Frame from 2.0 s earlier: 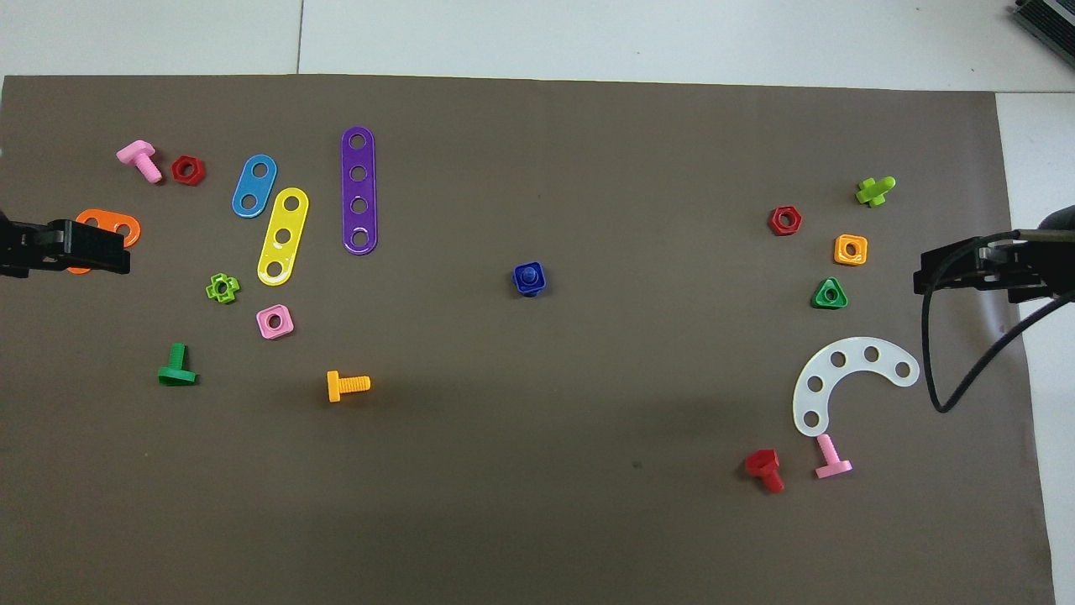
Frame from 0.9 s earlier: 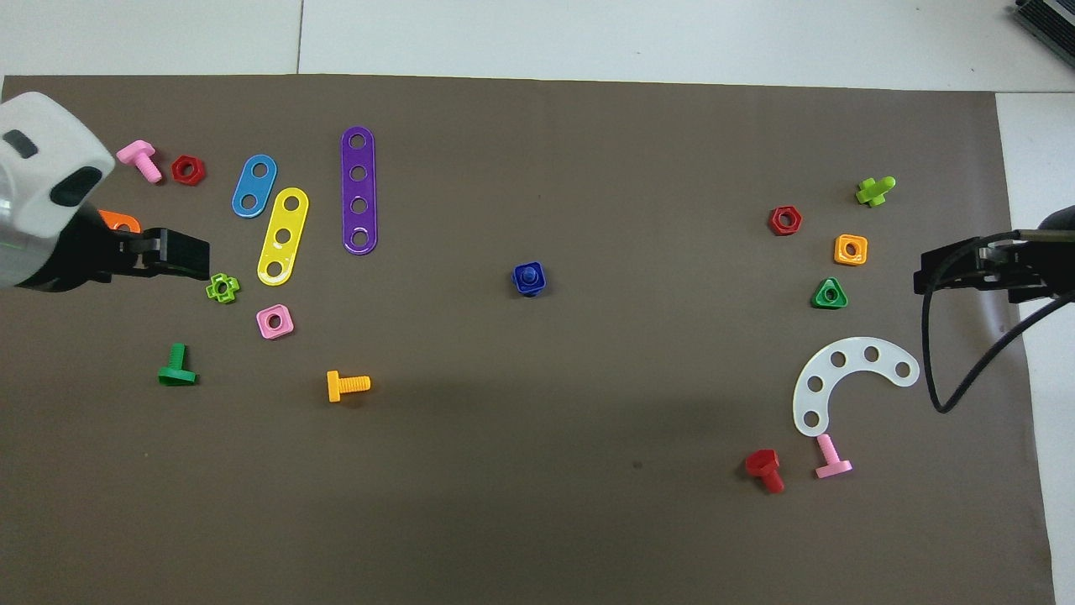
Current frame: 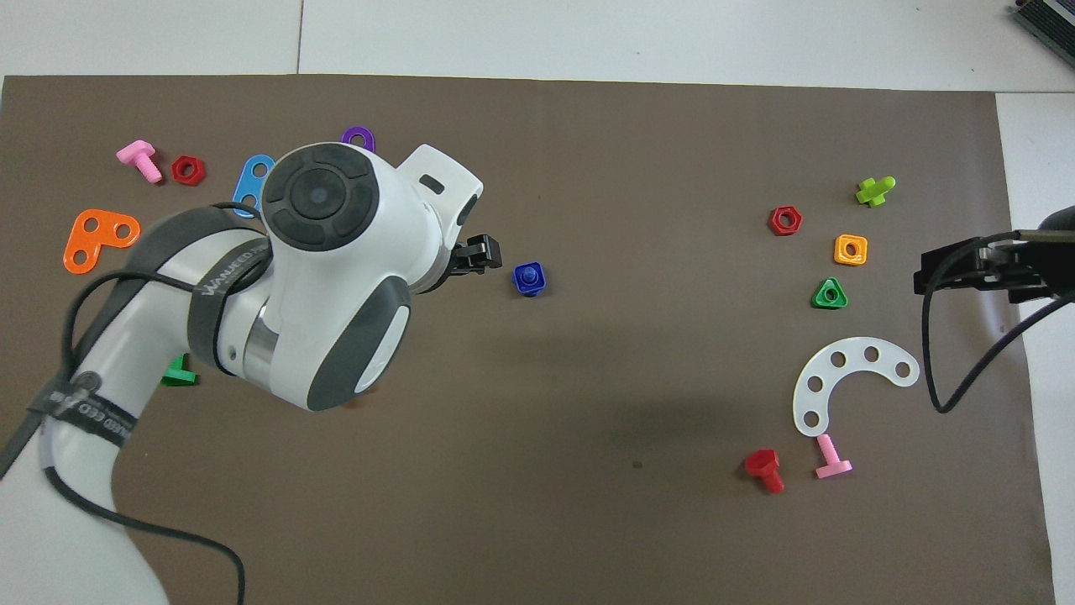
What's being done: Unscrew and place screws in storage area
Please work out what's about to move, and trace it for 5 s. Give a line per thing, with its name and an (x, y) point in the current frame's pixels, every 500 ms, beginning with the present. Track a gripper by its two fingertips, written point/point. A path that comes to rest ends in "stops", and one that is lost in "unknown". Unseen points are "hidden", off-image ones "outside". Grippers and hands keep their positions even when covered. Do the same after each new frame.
blue square nut: (529, 277) (529, 277) (529, 277) hidden hidden hidden hidden hidden hidden (452, 234) (354, 249)
robot's left gripper: (474, 259)/(403, 272) (538, 248)/(477, 261) (551, 246)/(493, 255) (555, 257)/(502, 264) (550, 264)/(504, 269) (546, 269)/(508, 273) (539, 271)/(509, 275) (538, 272)/(510, 276) (539, 271)/(509, 275) (469, 227)/(436, 232) (352, 259)/(320, 258)

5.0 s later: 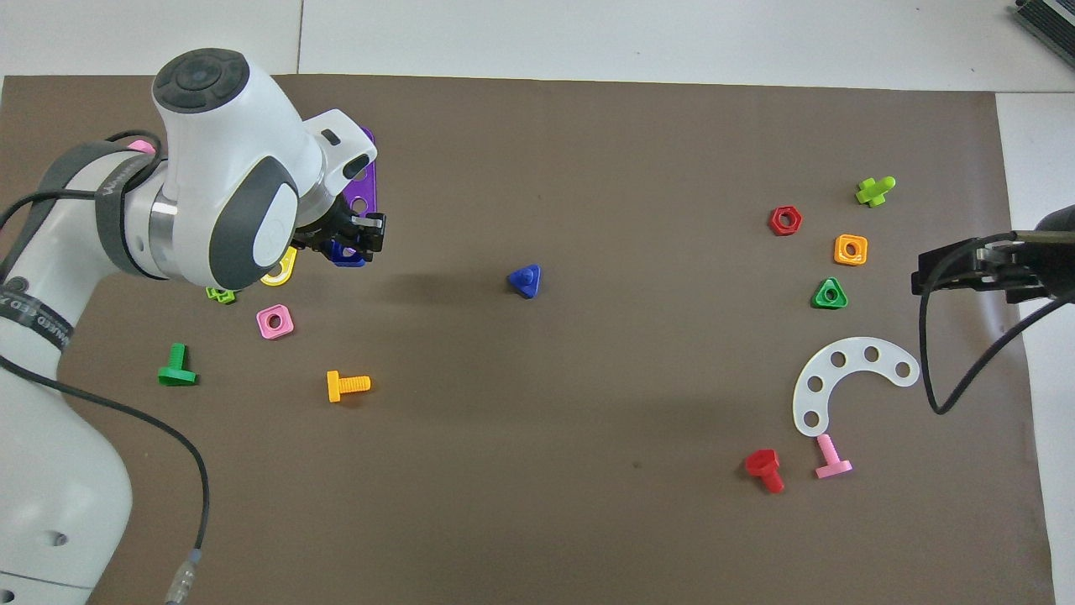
blue square nut: (348, 250) (342, 292) stops
blue triangle-head screw: (526, 281) (526, 281) (526, 281) (526, 281) hidden hidden hidden hidden hidden hidden (615, 244)
robot's left gripper: (351, 261)/(319, 259) (355, 282)/(313, 278) (267, 252)/(197, 253) (104, 268)/(19, 276) (34, 286)/outside (108, 278)/(10, 285) (132, 273)/(38, 279) (149, 282)/(60, 289) stops
robot's right gripper: (1011, 290)/(921, 283) (1007, 291)/(917, 284) (918, 256)/(832, 252) (660, 245)/(589, 234) (549, 266)/(488, 261) (556, 278)/(503, 278) (544, 276)/(511, 276) (542, 278)/(517, 280) (543, 276)/(521, 278) (538, 272)/(526, 273) (594, 236)/(580, 236)

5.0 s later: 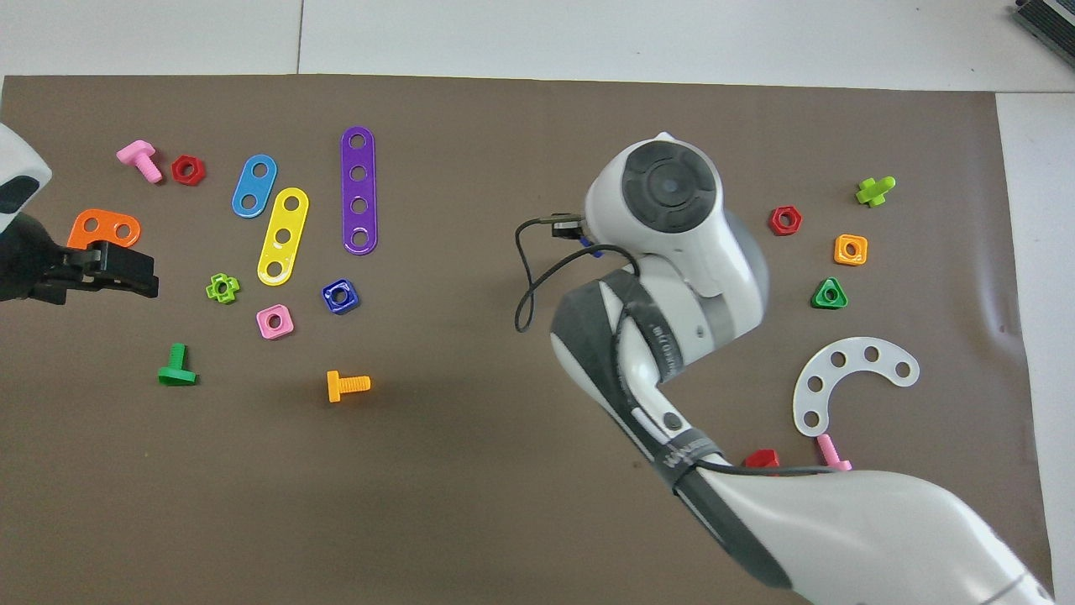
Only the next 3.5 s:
blue triangle-head screw: (600, 244) (770, 242) (800, 281) (777, 298) (764, 294) stops
robot's left gripper: (143, 284)/(54, 292) (141, 284)/(52, 292) (143, 276)/(55, 284) (139, 265)/(51, 274) stops
robot's right gripper: (577, 243)/(564, 243) (812, 224)/(798, 224) (825, 285)/(813, 285) (790, 289)/(778, 288) (803, 278)/(761, 276) (930, 261)/(856, 255) (1036, 277)/(941, 270) (1026, 275)/(932, 268)

